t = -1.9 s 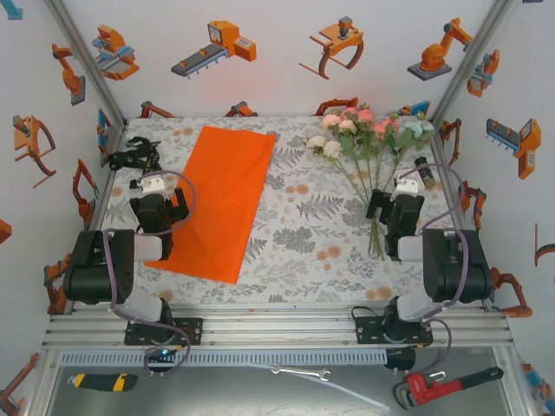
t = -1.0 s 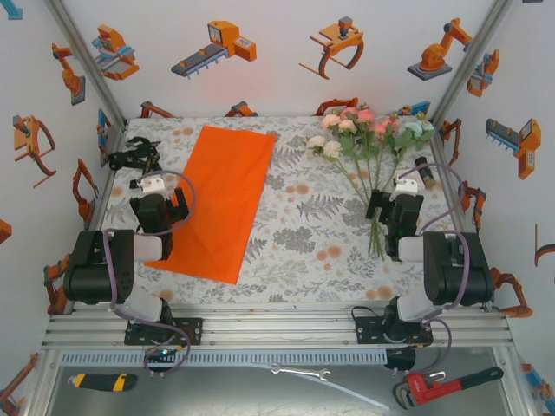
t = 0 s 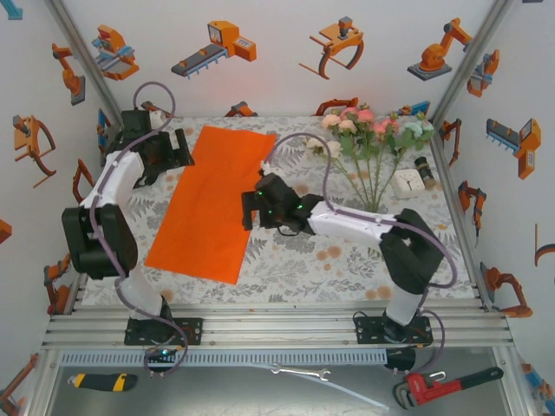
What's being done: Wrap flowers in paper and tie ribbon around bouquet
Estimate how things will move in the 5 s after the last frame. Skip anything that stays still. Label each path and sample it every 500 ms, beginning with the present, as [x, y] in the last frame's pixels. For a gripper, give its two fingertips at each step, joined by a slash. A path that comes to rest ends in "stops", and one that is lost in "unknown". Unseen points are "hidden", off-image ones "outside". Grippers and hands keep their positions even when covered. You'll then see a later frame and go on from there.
orange wrapping paper: [214, 205] [214, 205] [213, 204] [212, 204] [209, 204] [210, 197] [218, 197] [222, 198] [223, 199] [228, 195] [232, 194]
robot's left gripper: [164, 157]/[188, 150] [172, 179]/[191, 176] [176, 183]/[189, 181] [173, 180]/[184, 178] [174, 177]/[179, 176] [175, 159]/[175, 159] [184, 166]/[184, 166] [183, 169]/[183, 169] [182, 168]/[182, 168] [147, 170]/[162, 152] [179, 218]/[188, 207]
robot's right gripper: [245, 208]/[274, 205] [234, 218]/[257, 214] [233, 216]/[250, 213] [231, 213]/[247, 211] [230, 213]/[247, 211] [231, 204]/[253, 200] [194, 242]/[216, 218] [195, 267]/[208, 236] [209, 249]/[210, 247] [221, 218]/[221, 218] [245, 199]/[245, 199]

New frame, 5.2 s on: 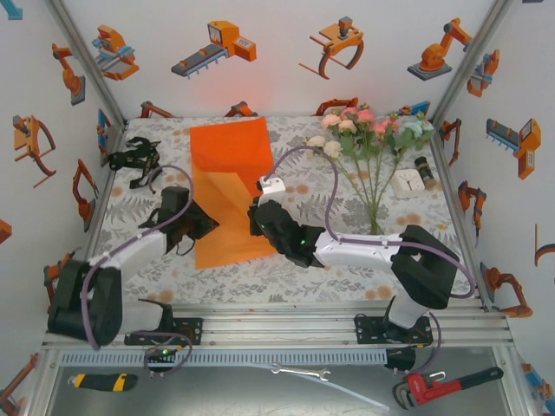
orange wrapping paper: [234, 194] [238, 192] [251, 184] [262, 184] [262, 187] [260, 187] [251, 186] [243, 186] [243, 186] [246, 192] [253, 206]
robot's left gripper: [204, 217]/[209, 213] [213, 213]/[214, 212] [195, 214]/[196, 213] [182, 211]/[185, 209] [211, 220]/[211, 220] [203, 230]/[203, 230] [179, 223]/[179, 223] [188, 206]/[188, 206] [195, 209]/[195, 209] [188, 218]/[188, 218] [177, 211]/[177, 211]
robot's right gripper: [252, 200]/[252, 200] [271, 199]/[271, 199] [313, 222]/[316, 223] [304, 226]/[323, 229] [321, 173]/[325, 173] [329, 197]/[329, 197] [311, 241]/[311, 241] [309, 171]/[309, 171] [302, 151]/[302, 151] [311, 173]/[311, 173] [304, 228]/[304, 228]

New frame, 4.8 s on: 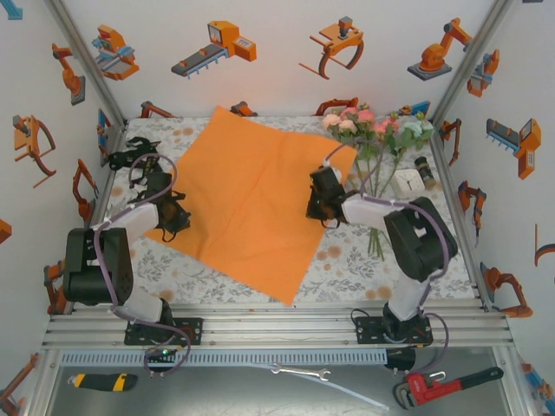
orange wrapping paper: [251, 200] [255, 215] stops
bright pink flower stem: [366, 166] [366, 166] [366, 166] [366, 166] [366, 166] [366, 166] [366, 164] [367, 117] [291, 133] [248, 154] [240, 163]
cream white flower stem: [349, 185] [350, 185] [350, 185] [350, 185] [352, 183] [353, 183] [353, 182] [345, 180] [333, 190] [328, 194] [328, 194]
robot's left gripper: [178, 216]/[178, 216] [175, 207]/[176, 206] [190, 216]/[191, 216] [178, 220]/[179, 219] [191, 222]/[193, 221] [176, 214]/[187, 207] [167, 214]/[190, 201] [162, 206]/[191, 198] [170, 207]/[199, 205] stops
robot's right gripper: [312, 203]/[312, 203] [314, 214]/[314, 214] [334, 194]/[334, 194] [364, 155]/[374, 159] [363, 158]/[373, 159] [366, 162]/[373, 162] [370, 161]/[370, 161] [376, 115]/[376, 115] [291, 126]/[291, 126] [233, 154]/[233, 154] [234, 163]/[239, 164]

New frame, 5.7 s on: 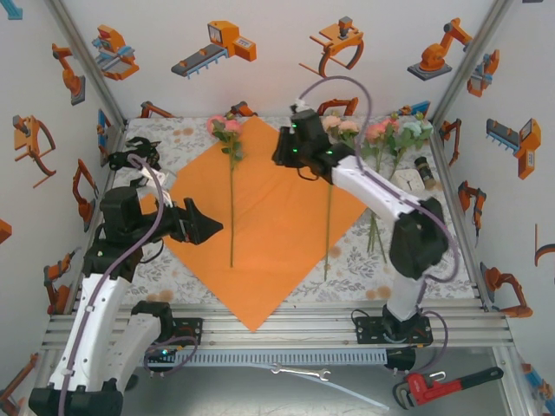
cream white flower stem: [328, 194] [328, 194] [327, 192] [301, 178] [252, 166] [237, 179] stops
robot's right gripper: [277, 144]/[287, 145] [329, 186]/[339, 188] [332, 189]/[332, 189] [309, 162]/[309, 162] [252, 159]/[252, 159] [240, 176]/[243, 177] [241, 169]/[255, 171] [342, 138]/[356, 140] [362, 161]/[371, 161] [359, 165]/[367, 165] [352, 160]/[363, 161]

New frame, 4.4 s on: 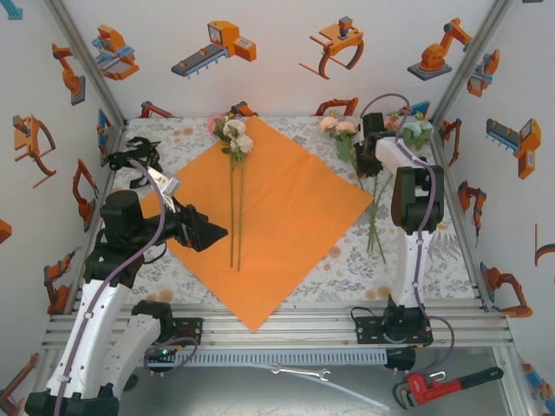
pale peach flower stem: [356, 173] [352, 174] [352, 174] [353, 173] [358, 126] [297, 133] [251, 162] [251, 172] stops
robot's right gripper: [360, 165]/[367, 164] [354, 160]/[364, 161] [350, 162]/[358, 163] [354, 163]/[354, 163] [374, 118]/[374, 118] [305, 123]/[305, 123] [257, 149]/[257, 149] [251, 160]/[259, 161] [280, 138]/[292, 139] [381, 152]/[392, 158] [376, 155]/[386, 159]

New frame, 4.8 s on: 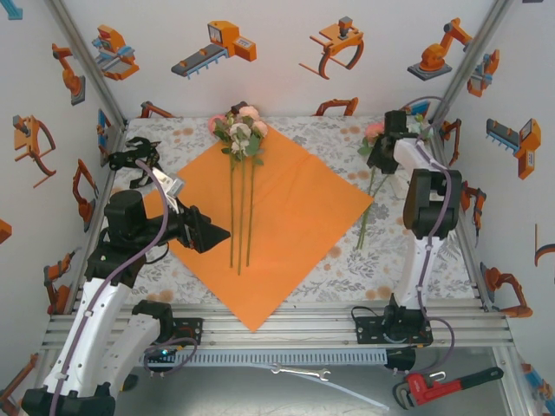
coral pink flower stem: [373, 171] [373, 171] [373, 168] [363, 144] [305, 148] [269, 166] [267, 176] stops
robot's right gripper: [377, 156]/[388, 161] [375, 158]/[383, 161] [378, 160]/[378, 160] [382, 126]/[382, 126] [298, 127]/[298, 127] [266, 154]/[266, 154] [263, 164]/[270, 165] [268, 156]/[279, 159] [376, 132]/[386, 137] [387, 155]/[396, 158] [389, 160]/[398, 164]

